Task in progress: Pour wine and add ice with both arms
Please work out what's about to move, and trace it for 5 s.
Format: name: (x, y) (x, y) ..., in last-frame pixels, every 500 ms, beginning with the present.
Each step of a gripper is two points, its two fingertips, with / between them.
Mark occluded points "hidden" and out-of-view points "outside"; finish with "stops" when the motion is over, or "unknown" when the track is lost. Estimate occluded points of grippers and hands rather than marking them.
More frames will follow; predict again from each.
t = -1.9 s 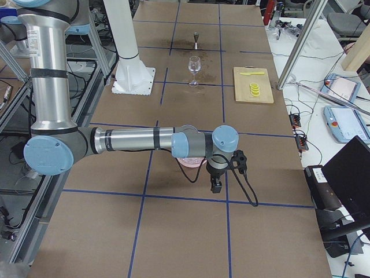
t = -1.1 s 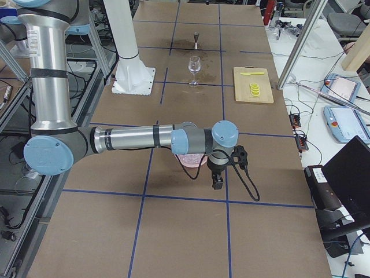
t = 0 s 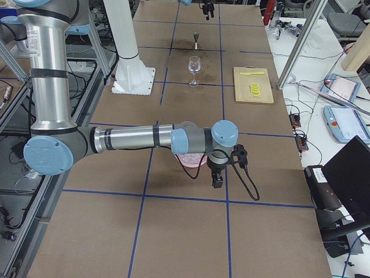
robot's left gripper: (217, 14)/(213, 16) (212, 19)/(207, 22) (206, 24)/(202, 28) (202, 24)/(199, 30) (200, 28)/(196, 34) (200, 33)/(196, 39) (200, 36)/(197, 42) (200, 36)/(198, 42) (201, 35)/(199, 40) stops

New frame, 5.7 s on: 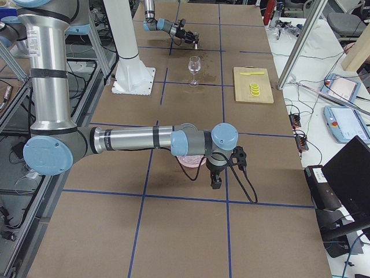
steel jigger: (196, 41) (196, 39) (196, 39) (197, 41) (198, 43) (197, 44) (197, 45) (197, 46) (198, 48) stops
robot's left gripper: (202, 36)/(201, 39) (203, 36)/(202, 38) (203, 34)/(202, 35) (204, 36)/(203, 38) (205, 41)/(203, 43) (205, 45)/(204, 47) (205, 45)/(204, 48) (206, 46)/(205, 49) (208, 45)/(207, 48) stops

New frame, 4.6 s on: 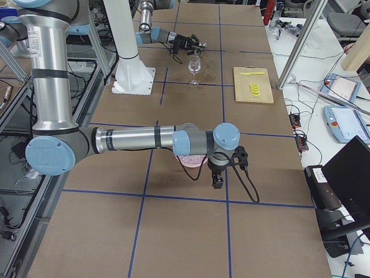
steel jigger: (200, 48) (200, 47) (200, 47) (200, 39) (199, 29) (199, 20) (197, 19) (195, 24) (192, 31) (191, 32) (190, 34)
robot's left gripper: (209, 45)/(207, 48) (209, 44)/(208, 47) (209, 44)/(208, 46) (210, 37)/(209, 40) (208, 25)/(207, 28) (206, 15)/(205, 17) (205, 14)/(204, 16) (202, 20)/(202, 22) (199, 27)/(198, 28) (197, 30)/(196, 31) (197, 31)/(196, 32)

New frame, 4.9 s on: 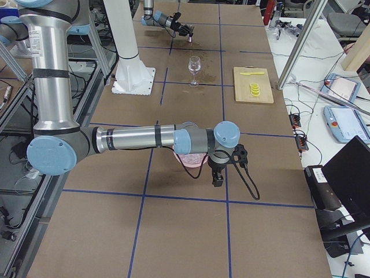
robot's left gripper: (197, 31)/(196, 32) (196, 31)/(195, 33) (197, 29)/(193, 34) (196, 28)/(192, 33) (197, 24)/(192, 29) (196, 23)/(191, 28) (194, 21)/(188, 26) (193, 19)/(186, 24) (197, 15)/(190, 20) (208, 11)/(202, 16) (216, 5)/(211, 8)
robot's right gripper: (211, 164)/(215, 183) (211, 163)/(215, 182) (211, 163)/(215, 182) (213, 161)/(216, 179) (214, 160)/(216, 178) (214, 159)/(216, 178) (215, 159)/(216, 177) (214, 159)/(216, 177) (214, 159)/(216, 177) (214, 156)/(217, 175) (210, 143)/(212, 161)

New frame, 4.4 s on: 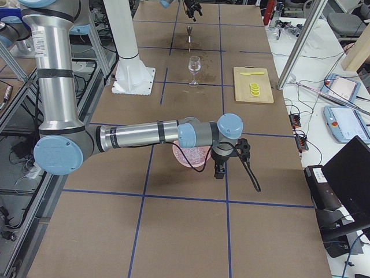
clear ice cube: (191, 155) (191, 155) (191, 155) (191, 155) (191, 155) (191, 155) (192, 153) (195, 144) (198, 137) hidden hidden
robot's left gripper: (207, 11)/(201, 17) (215, 6)/(210, 9) (215, 2)/(213, 5) stops
robot's right gripper: (214, 157)/(217, 175) (211, 146)/(213, 164) (201, 131)/(203, 147) (196, 140)/(196, 156) (196, 140)/(194, 154) (194, 145)/(192, 154) (192, 148)/(191, 156) (192, 147)/(191, 150) (205, 122)/(204, 126) (211, 79)/(210, 83) (202, 53)/(201, 56)

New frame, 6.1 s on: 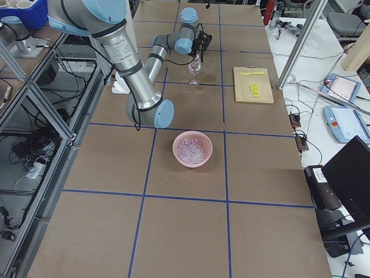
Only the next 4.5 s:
clear ice cube: (195, 57) hidden hidden hidden hidden (194, 69) stops
robot's left gripper: (214, 3)/(213, 5) (214, 3)/(213, 5) (214, 3)/(213, 5) (216, 2)/(214, 5) outside/(215, 3) outside outside outside outside outside
robot's right gripper: (197, 53)/(195, 57) (200, 54)/(193, 65) (209, 83)/(205, 96) (221, 118)/(219, 134) (228, 149)/(230, 167) (227, 162)/(231, 181) (227, 160)/(230, 179) stops

